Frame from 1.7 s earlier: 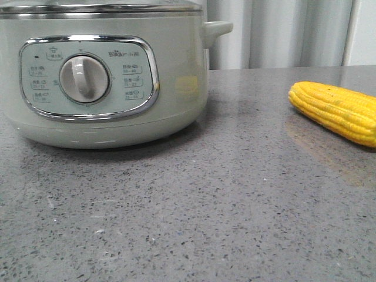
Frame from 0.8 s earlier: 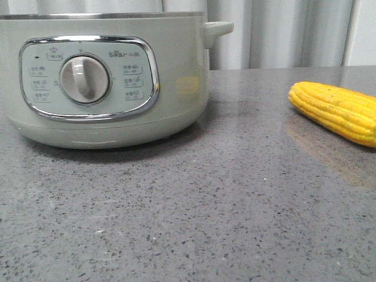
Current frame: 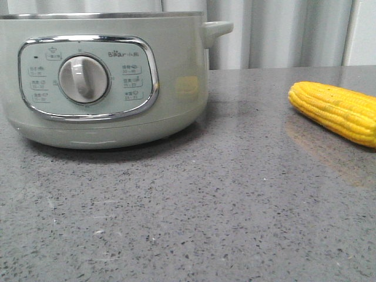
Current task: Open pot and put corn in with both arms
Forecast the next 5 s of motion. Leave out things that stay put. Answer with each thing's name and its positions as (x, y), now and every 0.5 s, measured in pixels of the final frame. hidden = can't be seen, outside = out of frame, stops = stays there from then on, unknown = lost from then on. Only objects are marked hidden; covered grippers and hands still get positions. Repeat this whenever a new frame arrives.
yellow corn cob: (337, 112) (335, 100) (333, 87) (330, 75) hidden hidden hidden hidden hidden hidden hidden

